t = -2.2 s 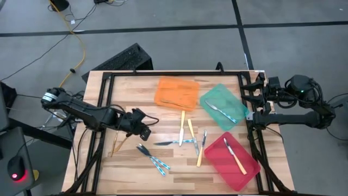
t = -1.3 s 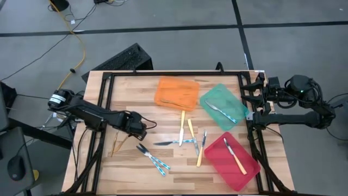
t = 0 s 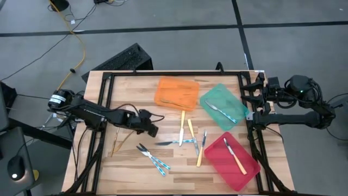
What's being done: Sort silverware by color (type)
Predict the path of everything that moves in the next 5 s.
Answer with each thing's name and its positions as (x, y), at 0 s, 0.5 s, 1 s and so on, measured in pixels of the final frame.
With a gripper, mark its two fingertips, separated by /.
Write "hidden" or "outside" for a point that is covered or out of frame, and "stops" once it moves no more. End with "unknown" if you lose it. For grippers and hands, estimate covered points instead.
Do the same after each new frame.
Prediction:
robot's left gripper: (152, 126)/(157, 129) (162, 114)/(167, 116) (163, 117)/(167, 120) (159, 127)/(160, 133) (156, 128)/(156, 134) stops
robot's right gripper: (239, 97)/(238, 88) (236, 94)/(238, 88) (221, 98)/(225, 92) (194, 122)/(196, 115) (182, 142)/(184, 135) (188, 146)/(188, 137) (186, 143)/(185, 135) (188, 144)/(187, 136) (189, 146)/(189, 138) (191, 144)/(191, 140) (190, 143)/(190, 142)

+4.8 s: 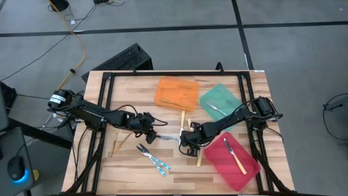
knife with blue patterned handle: (176, 139) (178, 139) (175, 133) (172, 133) (205, 112) (224, 103) (227, 103) (228, 102) (228, 104) stops
knife with pale yellow handle: (182, 128) (182, 128) (185, 128) (189, 128) stops
robot's left gripper: (153, 128)/(157, 133) (157, 126)/(160, 131) (156, 108)/(158, 113) (150, 98)/(152, 103) (150, 101)/(152, 106) (150, 99)/(152, 103) (147, 94)/(151, 98) (147, 93)/(150, 96) (147, 93)/(150, 96) (147, 98)/(151, 103) (150, 108)/(153, 114)
robot's right gripper: (191, 143)/(191, 142) (189, 144)/(189, 143) (188, 143)/(188, 142) (185, 146)/(186, 145) (211, 126)/(212, 125) (233, 117)/(234, 117) (237, 116)/(238, 116) (235, 114)/(236, 114) (234, 115)/(237, 114) (229, 117)/(235, 114) (209, 114)/(214, 111)

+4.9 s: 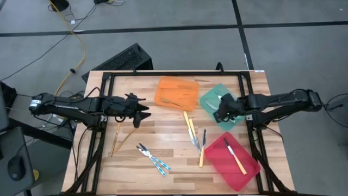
knife with pale yellow handle: (195, 137) (195, 137) (195, 137) (195, 137) (195, 137) (196, 136) (191, 134) (184, 130) (195, 137) (211, 152) (230, 165)
knife with pale yellow handle: (189, 128) (189, 128) (189, 128) (189, 128) (189, 128) (188, 129) (184, 130) stops
knife with pale yellow handle: (203, 148) (203, 148) (203, 148) (203, 148) (203, 148) (204, 148) (195, 154) (190, 163) (190, 166) stops
robot's right gripper: (216, 113)/(222, 110) (196, 124)/(201, 121) (193, 129)/(198, 125) (192, 133)/(198, 128) (193, 135)/(199, 131) (196, 135)/(198, 134) (189, 135)/(190, 135) (181, 128)/(182, 128) (188, 128)/(188, 127) (208, 148)/(209, 147) (228, 164)/(229, 164)

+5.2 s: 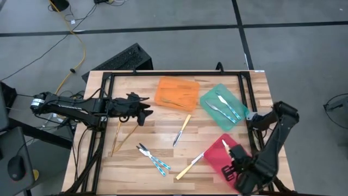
knife with pale yellow handle: (238, 166) (238, 164) (230, 164) (226, 161) stops
robot's left gripper: (150, 107)/(154, 111) (151, 106)/(154, 110) (152, 108)/(156, 112) (152, 109)/(156, 113) (153, 109)/(156, 113) (153, 110)/(156, 114) (155, 112)/(158, 116) (149, 115)/(152, 120) (136, 119)/(141, 123) (136, 126)/(140, 131) (130, 130)/(135, 135)
robot's right gripper: (235, 163)/(236, 162) (234, 161)/(235, 161) (229, 160)/(229, 160) (224, 158)/(225, 157) (226, 157)/(228, 156) (225, 157)/(229, 155) (226, 155)/(230, 152) (225, 149)/(229, 146) (225, 137)/(228, 134) (225, 133)/(228, 130) (225, 132)/(229, 129)

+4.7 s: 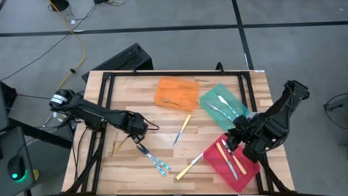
slim gold knife: (126, 138) (126, 138) (126, 138) (126, 137) (126, 136) (136, 135) (146, 129) (151, 118) (156, 109) (160, 101) (162, 98)
robot's left gripper: (132, 127)/(136, 132) (131, 128)/(136, 133) (131, 128)/(135, 133) (128, 132)/(132, 136) (129, 132)/(129, 132) (142, 130)/(142, 130) (147, 127)/(147, 127) (152, 108)/(152, 108) (156, 116)/(156, 116) (162, 99)/(162, 99) (161, 100)/(161, 100)
robot's right gripper: (225, 133)/(228, 130) (225, 131)/(228, 128) (226, 132)/(229, 128) (225, 131)/(228, 127) (223, 129)/(226, 125) (221, 129)/(224, 126) (218, 125)/(221, 122) (204, 122)/(207, 119) (192, 110)/(195, 107) (190, 115)/(193, 112) (184, 101)/(186, 98)

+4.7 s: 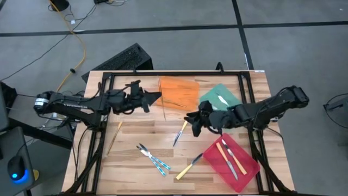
slim gold knife: (162, 98) (162, 98) (162, 97) (163, 97) (166, 100) (169, 101) (170, 99) (171, 95) (176, 82) (179, 76) (178, 82)
robot's left gripper: (162, 93)/(162, 93) (162, 102)/(162, 102) (162, 88)/(162, 88) (162, 92)/(162, 92) (163, 93)/(163, 93) (170, 98)/(170, 98) (170, 95)/(170, 95) (170, 95)/(170, 96) (168, 99)/(171, 102) (160, 94)/(161, 97) (148, 89)/(150, 92)
robot's right gripper: (184, 117)/(187, 114) (187, 92)/(189, 89) (178, 110)/(180, 107) (173, 106)/(175, 100) (168, 106)/(170, 100) (167, 104)/(169, 98) (169, 104)/(170, 103) (171, 98)/(171, 98) (179, 80)/(179, 80) (176, 82)/(176, 82) (175, 87)/(175, 87)

